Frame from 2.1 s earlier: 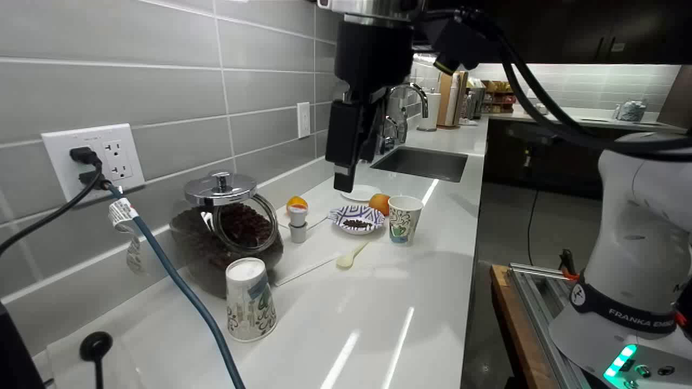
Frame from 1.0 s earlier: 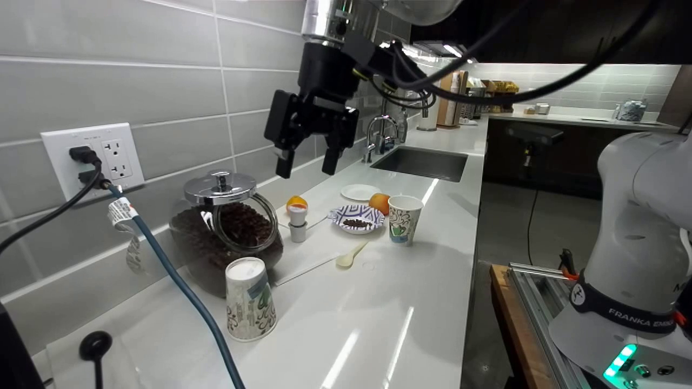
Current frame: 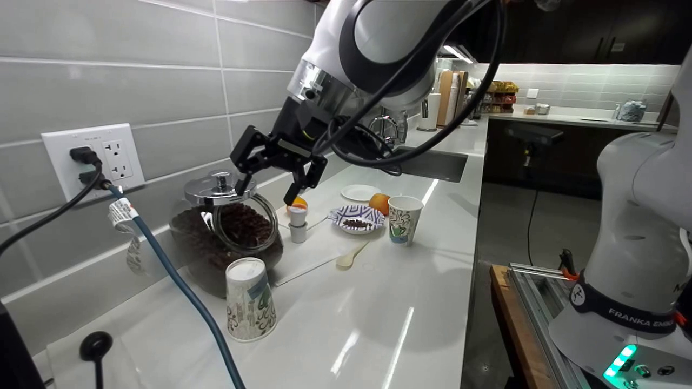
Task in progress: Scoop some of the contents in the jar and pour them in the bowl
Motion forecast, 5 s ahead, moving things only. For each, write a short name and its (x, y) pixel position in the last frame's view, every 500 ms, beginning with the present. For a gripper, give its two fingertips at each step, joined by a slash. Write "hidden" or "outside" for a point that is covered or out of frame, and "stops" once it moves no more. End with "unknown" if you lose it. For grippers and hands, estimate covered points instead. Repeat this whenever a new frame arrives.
gripper: (285, 203)/(240, 194) (285, 212)/(256, 209) (275, 223)/(255, 223) (262, 230)/(242, 231) (256, 235)/(239, 236) (259, 234)/(239, 236) (259, 239)/(239, 242) (256, 241)/(240, 243) (251, 242)/(244, 243) stops

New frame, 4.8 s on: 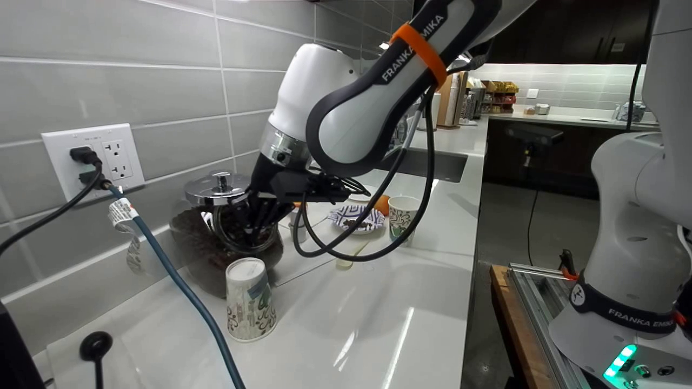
gripper: (249, 241)/(248, 241) (247, 235)/(245, 235) (251, 232)/(249, 232) (252, 234)/(250, 234) (260, 232)/(259, 232) (255, 236)/(253, 236) (250, 232)/(248, 232) (254, 226)/(253, 225) (260, 232)/(259, 231) stops

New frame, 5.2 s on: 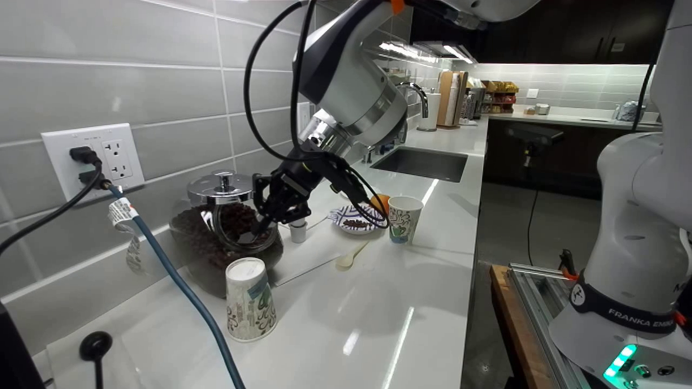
metal scoop: (238, 238) (240, 235) (248, 234) (258, 228) (272, 219) (292, 214) (317, 212) (325, 192) (335, 166) (346, 142) (356, 142)
gripper: (257, 235)/(255, 234) (258, 231)/(257, 230) (270, 231)/(268, 230) (284, 223)/(283, 222) (298, 213)/(297, 212) (320, 212)/(319, 211) (344, 205)/(343, 204) (348, 185)/(347, 184) (350, 154)/(349, 153) (360, 135)/(359, 134) (367, 133)/(366, 132)

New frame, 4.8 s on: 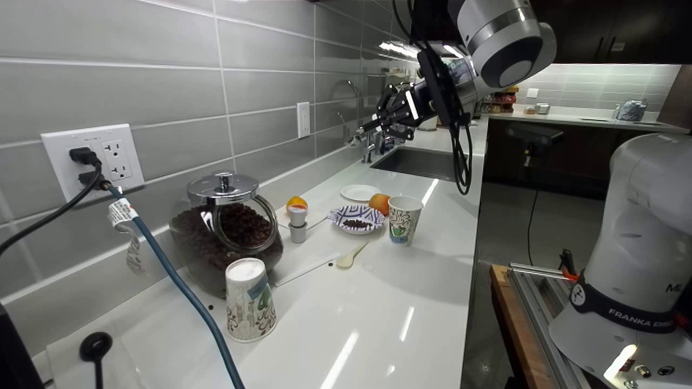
metal scoop: (355, 137) (356, 151) (350, 184) (355, 197) (361, 204) (364, 201) (363, 199) (358, 197) (361, 194) (362, 190) (361, 188)
gripper: (365, 131)/(365, 130) (364, 145)/(363, 144) (357, 176)/(357, 175) (360, 193)/(360, 192) (367, 196)/(366, 196) (366, 196)/(366, 195) (365, 199)/(364, 198) (360, 198)/(359, 197) (366, 198)/(365, 198) (368, 190)/(367, 190) (364, 187)/(363, 187)

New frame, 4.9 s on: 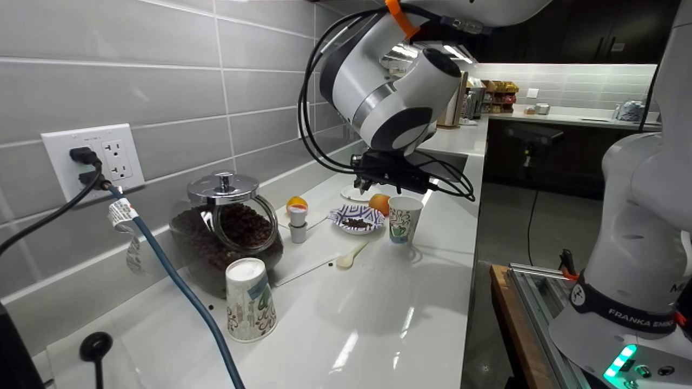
gripper: (365, 187)/(364, 186) (366, 192)/(365, 192) (373, 194)/(372, 194) (371, 191)/(370, 191) (372, 192)/(370, 192) (380, 194)/(379, 194) (372, 192)/(371, 192) (368, 193)/(367, 193) stops

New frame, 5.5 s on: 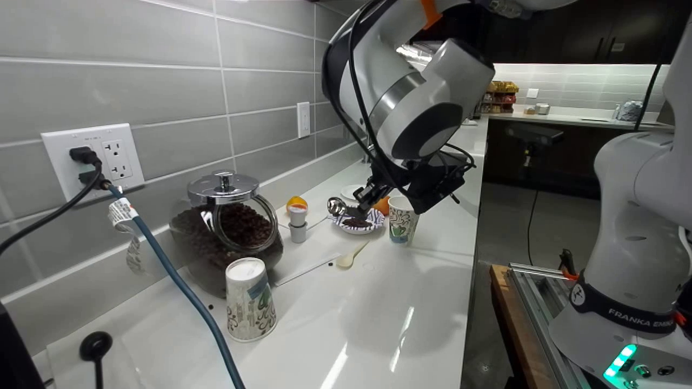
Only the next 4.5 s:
metal scoop: (345, 210) (339, 259) (334, 260) (328, 258) (324, 257) (320, 263) (310, 272) (300, 236) (292, 211) (285, 211)
gripper: (362, 211)/(361, 211) (361, 257)/(360, 258) (357, 293)/(356, 293) (353, 259)/(352, 260) (350, 262)/(349, 262) (348, 270)/(348, 270) (338, 276)/(337, 276) (329, 246)/(328, 246) (318, 206)/(317, 205) (310, 212)/(309, 211)

